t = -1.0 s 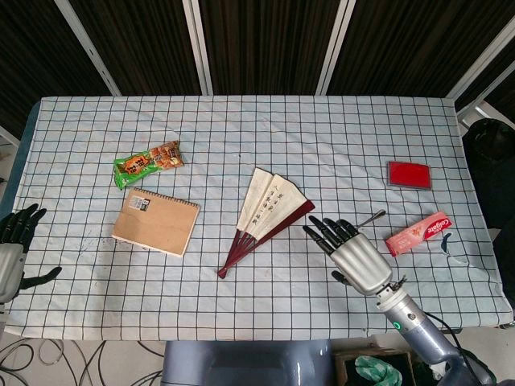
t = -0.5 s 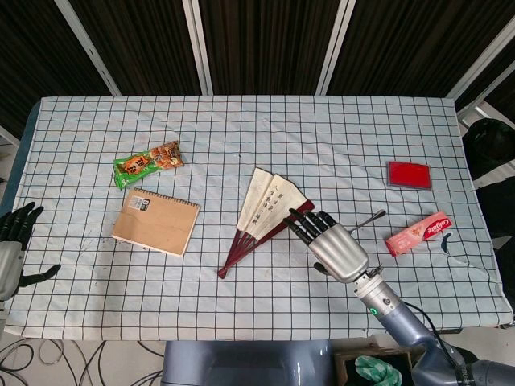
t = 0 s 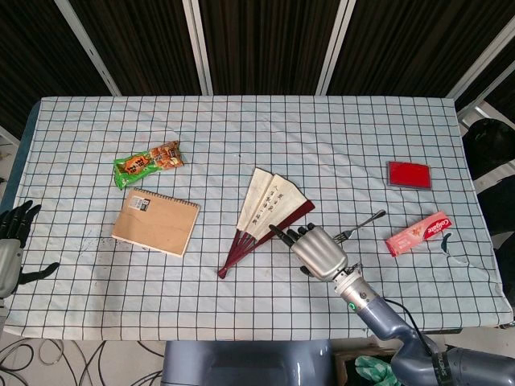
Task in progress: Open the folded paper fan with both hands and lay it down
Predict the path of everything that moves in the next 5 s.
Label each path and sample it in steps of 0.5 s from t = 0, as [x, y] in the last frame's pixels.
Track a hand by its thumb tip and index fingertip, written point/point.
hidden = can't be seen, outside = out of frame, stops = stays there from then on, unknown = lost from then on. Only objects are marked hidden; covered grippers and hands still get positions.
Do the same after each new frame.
folding paper fan: [267, 215] [267, 215] [267, 215] [268, 217] [270, 225] [268, 227] [266, 217] [262, 205] [245, 182] [231, 182] [229, 183]
left robot hand: [59, 264]/[40, 207] [56, 264]/[39, 207] [57, 262]/[39, 204] [53, 262]/[34, 205] [50, 264]/[29, 208] [51, 266]/[30, 209] [53, 266]/[31, 209] [79, 253]/[56, 191] [129, 217]/[126, 164] [180, 202]/[183, 173] [206, 198]/[207, 175]
right robot hand: [301, 268]/[270, 226] [286, 272]/[266, 244] [276, 269]/[257, 243] [272, 266]/[256, 244] [268, 264]/[258, 250] [265, 254]/[260, 246] [264, 234]/[259, 224] [260, 200]/[257, 191] [243, 177]/[241, 166] [229, 178]/[226, 167] [228, 179]/[224, 168]

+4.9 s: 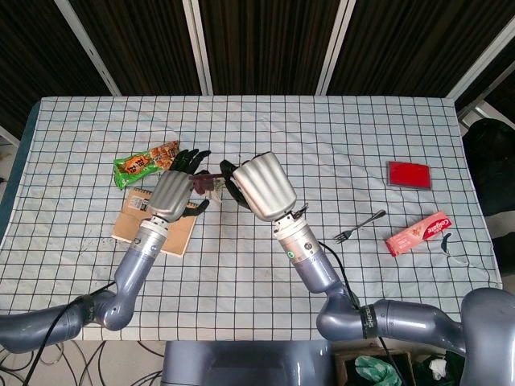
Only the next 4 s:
folding paper fan: [229, 183] [230, 182] [243, 173] [273, 171] [284, 179] [265, 194] [243, 208] [237, 215] [237, 216]
left robot hand: [208, 201]/[208, 174] [201, 187]/[204, 182] [167, 167]/[170, 160] [170, 169]/[173, 163] [183, 183]/[186, 177] [180, 202]/[186, 193] [165, 225]/[172, 212] [129, 248]/[137, 202] [83, 267]/[83, 209]
right robot hand: [226, 179]/[223, 168] [233, 180]/[231, 170] [290, 169]/[288, 160] [327, 167]/[326, 157] [340, 176]/[340, 166] [342, 210]/[341, 173] [351, 236]/[347, 179] [358, 249]/[353, 190] [392, 273]/[399, 212]

